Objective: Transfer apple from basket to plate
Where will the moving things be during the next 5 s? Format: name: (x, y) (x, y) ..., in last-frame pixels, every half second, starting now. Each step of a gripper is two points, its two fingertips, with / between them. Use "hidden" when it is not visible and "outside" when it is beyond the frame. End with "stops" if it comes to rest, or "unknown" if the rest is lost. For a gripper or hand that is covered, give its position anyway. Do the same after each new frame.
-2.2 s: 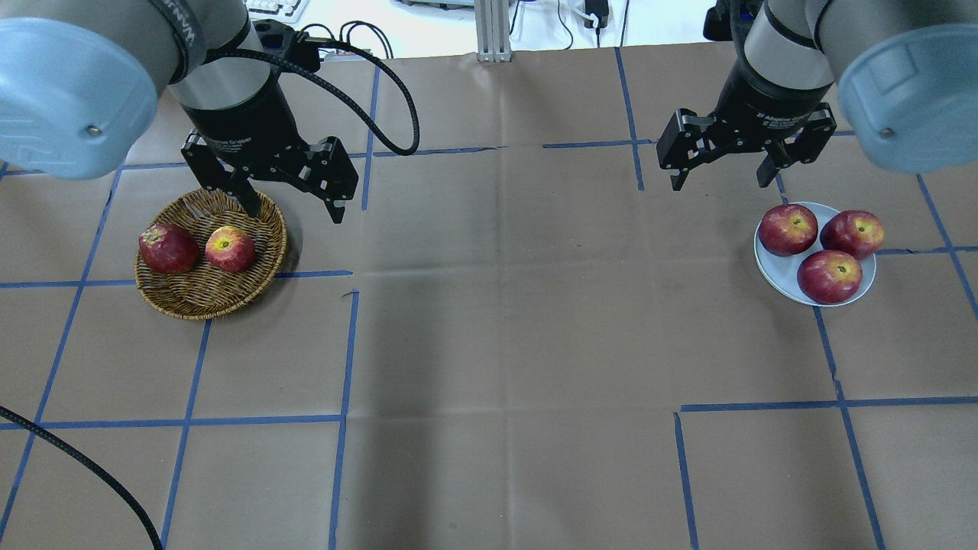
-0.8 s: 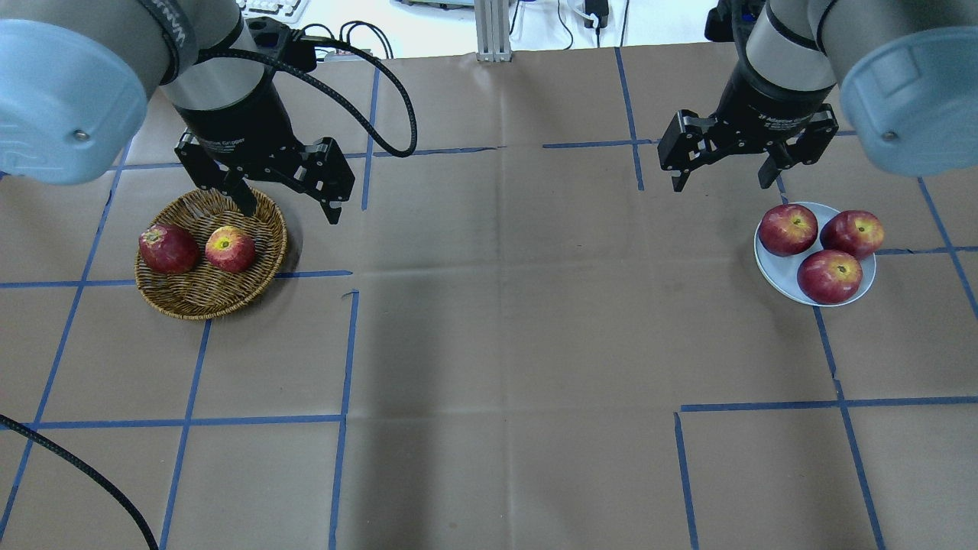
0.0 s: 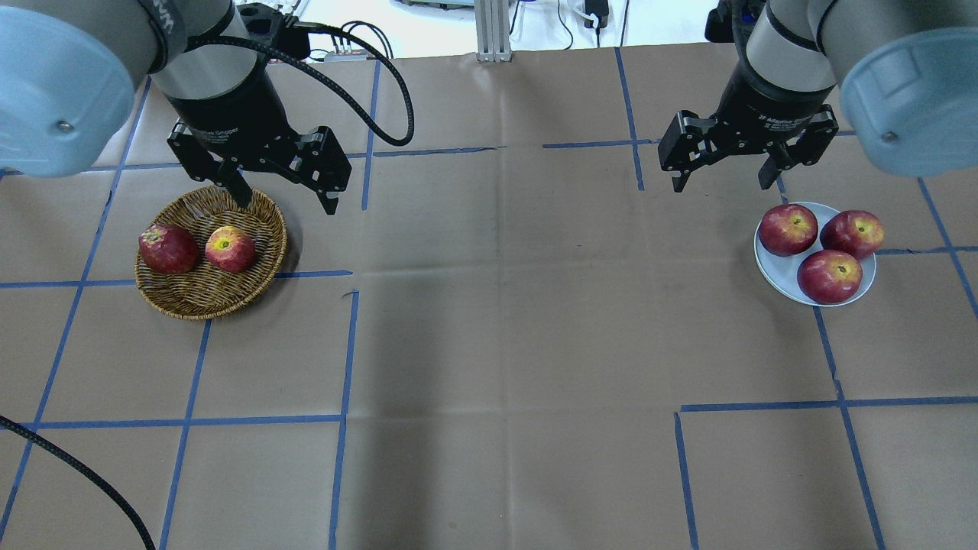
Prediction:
red and yellow apple: (229, 249) (229, 249) (229, 249) (229, 249) (229, 249) (228, 250) (227, 251) (228, 246) (280, 239) (389, 242) (454, 249)
robot's left gripper: (252, 201)/(330, 207) (251, 196)/(325, 205) (224, 188)/(283, 205) (210, 204)/(258, 223) (206, 222)/(250, 241) (216, 235)/(258, 253) (223, 244)/(259, 259) (220, 239)/(245, 248) (287, 232)/(316, 237) (419, 242)/(450, 242) (476, 252)/(506, 252)

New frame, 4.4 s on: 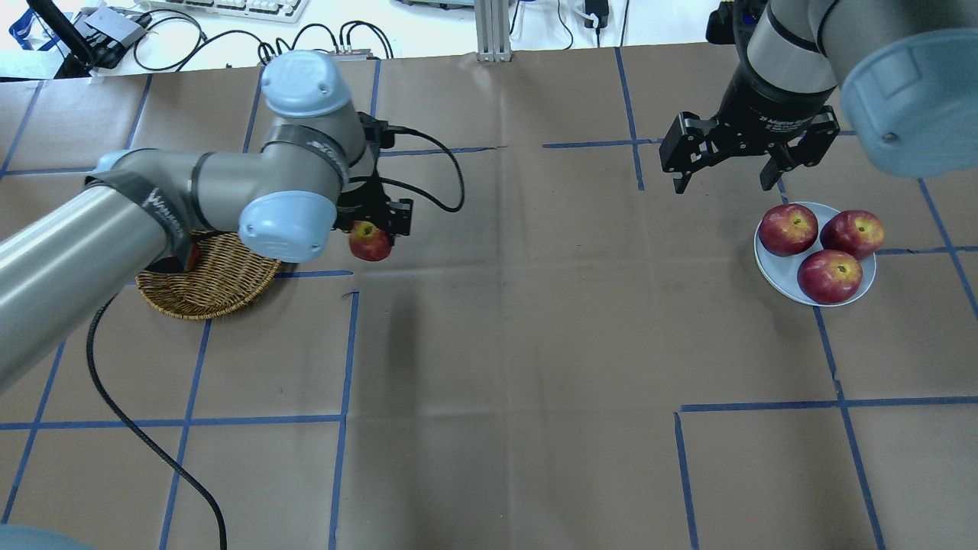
red and yellow apple: (370, 240) (435, 247) (494, 254) stops
robot's left gripper: (385, 239)/(415, 240) (470, 250)/(500, 250) (482, 249)/(511, 249) (486, 251)/(514, 251) (473, 242)/(524, 242) (414, 209)/(475, 212) (289, 195)/(359, 207) (225, 186)/(299, 200) (229, 197)/(302, 210) (232, 200)/(304, 213) (234, 205)/(306, 218)
robot's right gripper: (681, 186)/(760, 184) (681, 186)/(761, 184) (681, 186)/(760, 184) (680, 186)/(760, 184) (680, 186)/(760, 184) (679, 183)/(759, 181) (671, 167)/(750, 165) (603, 156)/(677, 156) (518, 174)/(584, 176) (478, 202)/(537, 204) (473, 231)/(526, 233)

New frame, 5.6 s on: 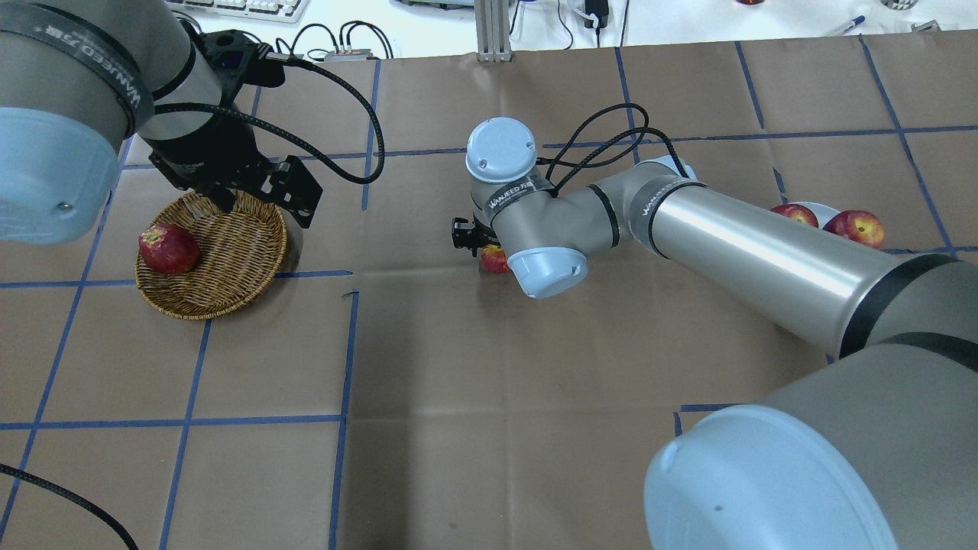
red and yellow apple: (498, 254) (499, 248) (548, 231) (678, 195) (809, 159) (828, 179) (839, 204) (849, 229) stops
robot's right gripper: (478, 248)/(526, 250) (488, 243)/(518, 245) (512, 212)/(542, 214) (647, 162)/(681, 163) (781, 156)/(816, 155) (826, 200)/(859, 199) (817, 224)/(848, 222) (823, 231)/(854, 230) (819, 228)/(871, 227) (825, 200)/(888, 197) (806, 159)/(879, 157)

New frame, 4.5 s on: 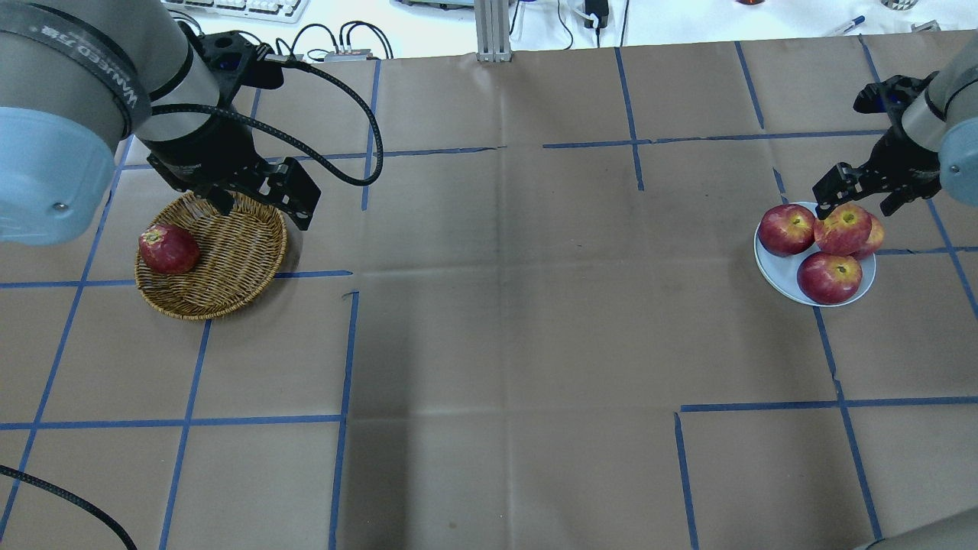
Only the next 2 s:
robot's right gripper: (825, 202)/(888, 198) (807, 160)/(880, 158) (728, 166)/(809, 167) (692, 174)/(774, 175) (691, 173)/(774, 173)

